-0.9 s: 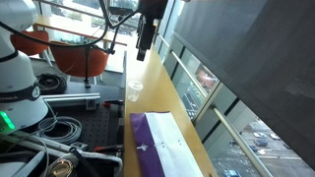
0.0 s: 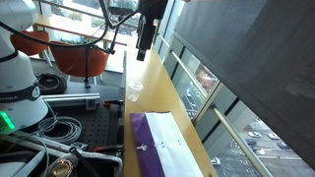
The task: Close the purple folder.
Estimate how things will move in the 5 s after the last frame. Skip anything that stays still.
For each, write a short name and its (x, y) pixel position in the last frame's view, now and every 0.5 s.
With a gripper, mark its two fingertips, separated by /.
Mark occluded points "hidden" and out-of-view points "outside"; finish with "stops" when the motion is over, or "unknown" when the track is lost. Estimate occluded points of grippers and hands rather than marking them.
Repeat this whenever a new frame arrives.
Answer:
gripper: (140, 60)/(139, 50) (140, 62)/(139, 51) (161, 94)/(158, 78) (188, 127)/(184, 109) (205, 162)/(202, 137) outside/(205, 160) outside/(197, 165) outside/(190, 172) outside/(189, 175) outside/(190, 173) outside/(190, 175)

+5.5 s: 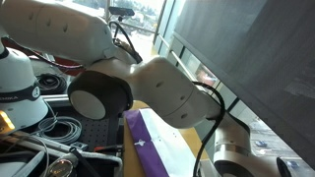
purple folder: (160, 146) (171, 147) (188, 150) (189, 149) (191, 148) (189, 152) (188, 154) (186, 151) (182, 151) stops
gripper: outside (208, 174)/(208, 174) (239, 152)/(239, 152) (249, 134)/(249, 134) (240, 135)/(240, 135) (232, 142)/(232, 141) (221, 137)/(221, 137) (201, 118)/(196, 114) (194, 102)/(182, 93) (196, 90)/(185, 77) (199, 89)/(188, 75)

